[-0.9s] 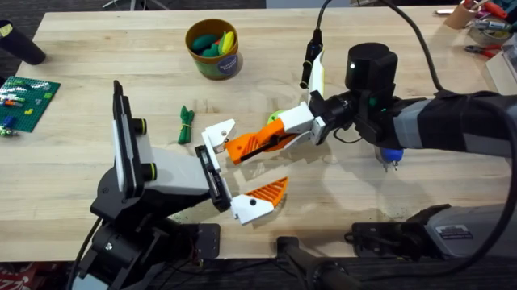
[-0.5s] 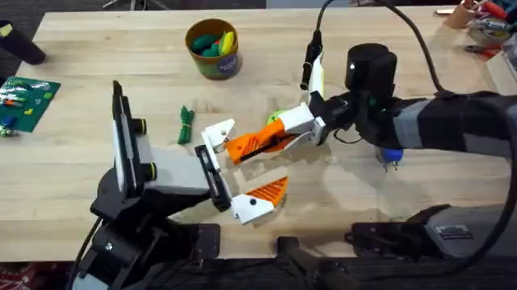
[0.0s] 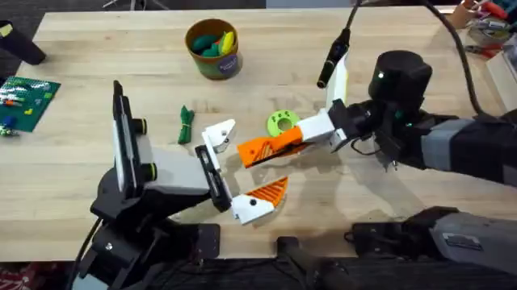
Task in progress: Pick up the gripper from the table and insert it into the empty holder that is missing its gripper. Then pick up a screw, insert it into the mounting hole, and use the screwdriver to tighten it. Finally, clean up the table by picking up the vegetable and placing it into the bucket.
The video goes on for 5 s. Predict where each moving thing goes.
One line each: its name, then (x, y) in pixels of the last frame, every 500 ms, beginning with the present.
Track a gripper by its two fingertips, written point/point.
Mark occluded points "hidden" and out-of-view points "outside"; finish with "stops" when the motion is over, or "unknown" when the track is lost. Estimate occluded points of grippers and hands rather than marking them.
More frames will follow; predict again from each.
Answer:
orange ribbed gripper finger: (259, 151) (255, 143) (252, 147) (251, 147) (250, 146) (248, 145) (247, 145) (247, 143) (243, 141) (237, 137) (233, 135)
robot's right gripper: (274, 147)/(274, 147) (270, 139)/(270, 139) (266, 144)/(266, 144) (266, 143)/(266, 143) (265, 142)/(265, 142) (262, 141)/(262, 141) (262, 140)/(262, 140) (261, 140)/(261, 140) (258, 138)/(258, 138) (246, 134)/(246, 134) (243, 130)/(243, 130)

